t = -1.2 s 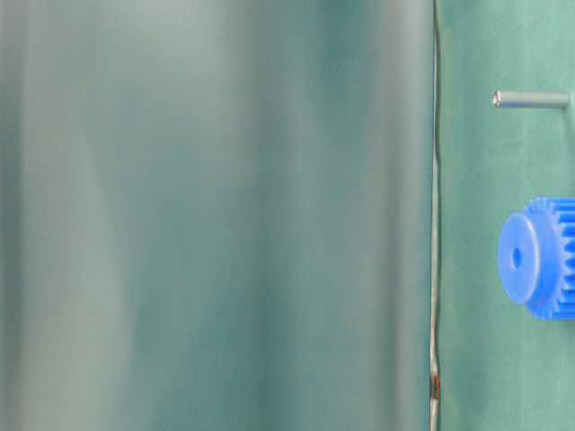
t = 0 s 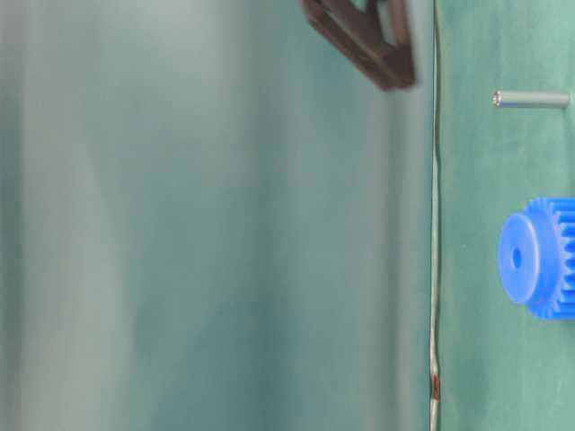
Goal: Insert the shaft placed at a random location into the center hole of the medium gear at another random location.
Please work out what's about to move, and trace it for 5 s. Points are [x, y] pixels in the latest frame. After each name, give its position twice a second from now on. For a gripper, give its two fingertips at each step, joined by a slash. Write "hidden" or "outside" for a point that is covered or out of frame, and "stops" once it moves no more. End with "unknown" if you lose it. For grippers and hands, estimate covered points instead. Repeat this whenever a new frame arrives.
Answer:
silver metal shaft: [531, 100] [531, 100] [531, 100] [529, 101] [502, 107] [431, 120] [426, 121] [430, 183] [442, 245] [468, 258] [497, 259]
black robot gripper: [410, 85]/[386, 88] [465, 104]/[438, 103] [510, 119]/[481, 115] [506, 120]/[490, 118] [478, 125]/[470, 124] [407, 138]/[400, 136] [402, 140]/[395, 138] [404, 201]/[398, 199] [414, 265]/[408, 261] [439, 279]/[433, 275] [469, 280]/[462, 276]

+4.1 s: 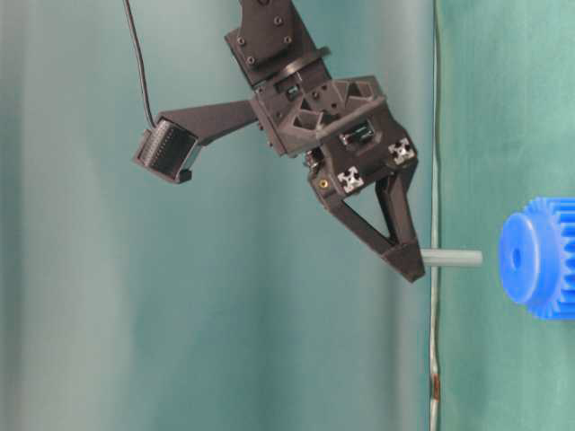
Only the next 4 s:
silver metal shaft: [445, 258] [474, 258] [504, 259] [533, 259] [536, 260] [539, 260] stops
black robot gripper: [417, 278]/[411, 274] [446, 280]/[440, 275] [475, 281]/[469, 276] [504, 282]/[498, 277] [501, 285]/[488, 276] [496, 289]/[477, 275] [482, 291]/[457, 272] [433, 271]/[417, 259] [393, 254]/[385, 248]

